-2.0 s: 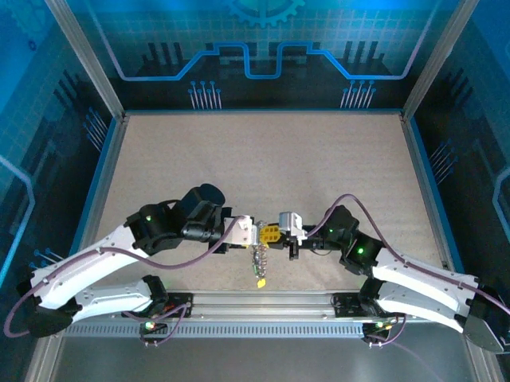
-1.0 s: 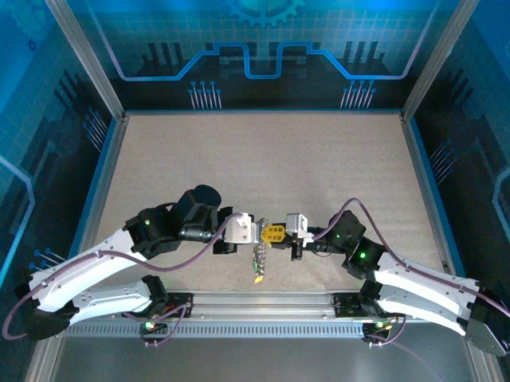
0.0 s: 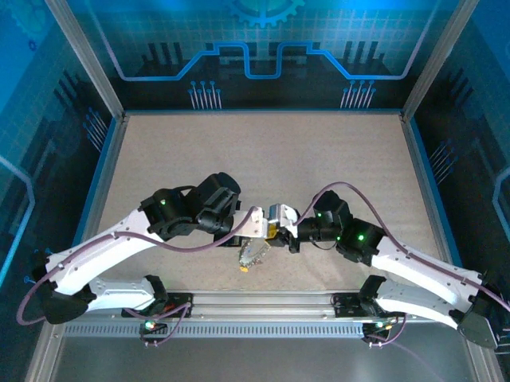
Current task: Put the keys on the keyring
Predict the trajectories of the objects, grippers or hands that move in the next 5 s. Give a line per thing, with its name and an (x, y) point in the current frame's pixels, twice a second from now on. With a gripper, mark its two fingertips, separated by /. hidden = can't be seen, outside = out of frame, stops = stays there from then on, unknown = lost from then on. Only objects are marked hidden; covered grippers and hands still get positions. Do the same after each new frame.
metal keyring disc with tagged keys: (255, 245) (258, 246) (257, 245) (259, 245) (258, 244) (259, 242) (261, 239) (261, 235) (263, 233) (259, 238) (257, 240)
robot's left gripper: (254, 232)/(254, 232) (251, 231)/(251, 232) (251, 230)/(251, 236) (253, 225)/(253, 233) (254, 231)/(254, 231) (252, 230)/(252, 230) (254, 226)/(254, 227) (253, 225)/(253, 225) (251, 228)/(252, 237) (245, 216)/(248, 231) (253, 218)/(255, 226)
robot's right gripper: (259, 234)/(260, 231) (256, 232)/(256, 232) (261, 231)/(261, 231) (261, 231)/(261, 231) (261, 231)/(261, 231) (260, 228)/(260, 228) (261, 220)/(261, 220) (261, 219)/(261, 219) (266, 213)/(266, 213) (263, 220)/(264, 220) (260, 227)/(260, 227)

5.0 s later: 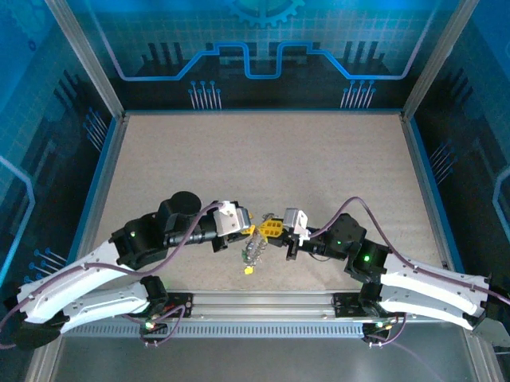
metal keyring disc with tagged keys: (257, 240) (257, 251) (258, 245) (259, 246) (259, 245) (259, 246) (257, 250) (254, 251) (257, 250) (259, 251) (263, 255)
robot's left gripper: (253, 218)/(255, 227) (251, 221)/(253, 235) (247, 225)/(249, 238) (253, 228)/(255, 235) (259, 231)/(259, 231) (253, 235)/(253, 236) (254, 238)/(254, 238) (254, 238)/(254, 239) (255, 238)/(255, 238) (256, 230)/(256, 240) (247, 238)/(250, 257)
robot's right gripper: (260, 227)/(260, 227) (259, 232)/(259, 232) (260, 229)/(260, 229) (259, 229)/(259, 229) (262, 228)/(262, 228) (269, 234)/(270, 227) (262, 244)/(262, 234) (257, 242)/(257, 234) (258, 241)/(259, 234) (261, 239)/(261, 239) (270, 244)/(270, 244)

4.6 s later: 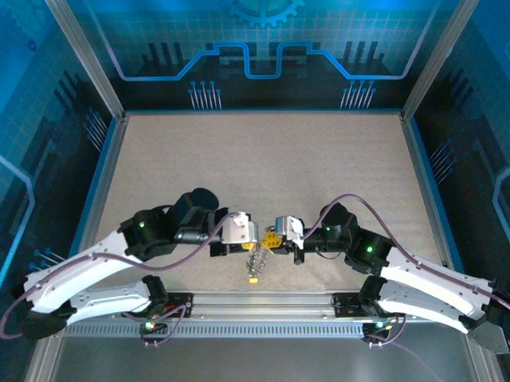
metal keyring disc with tagged keys: (260, 251) (264, 256) (267, 259) (265, 258) (265, 258) (265, 255) (260, 248) (263, 219) (284, 202) (310, 200) (292, 198)
robot's left gripper: (253, 228)/(253, 242) (252, 237)/(255, 256) (259, 245)/(261, 263) (264, 247)/(265, 256) (258, 251)/(258, 252) (258, 246)/(258, 247) (257, 232)/(257, 233) (259, 193)/(259, 194) (282, 171)/(281, 171) (306, 176)/(306, 177) (275, 181)/(275, 182)
robot's right gripper: (263, 241)/(263, 241) (271, 246)/(271, 246) (269, 247)/(269, 247) (265, 246)/(265, 245) (266, 244)/(266, 244) (267, 244)/(267, 244) (273, 248)/(273, 238) (296, 237)/(308, 210) (315, 220)/(341, 197) (334, 211)/(366, 197) (331, 211)/(362, 197)

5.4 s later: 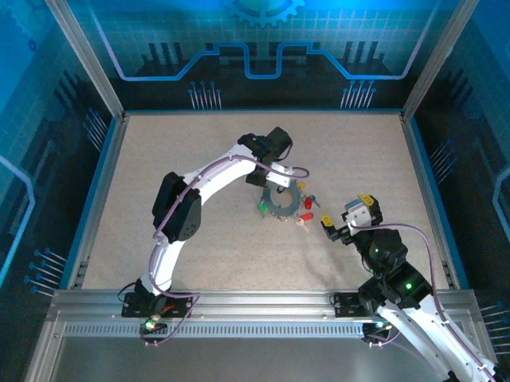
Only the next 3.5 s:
metal keyring disc with tagged keys: (282, 200) (269, 199) stops
robot's left gripper: (259, 175)/(259, 176) (237, 189)/(237, 190) (216, 188)/(219, 197) (186, 179)/(212, 189) (175, 181)/(202, 185) (170, 179)/(197, 181) stops
robot's right gripper: (327, 212)/(357, 197) (326, 212)/(356, 196) (328, 212)/(359, 197) (324, 204)/(354, 189) (330, 199)/(358, 192) (324, 187)/(350, 181) (327, 178)/(353, 173) (327, 178)/(353, 173)

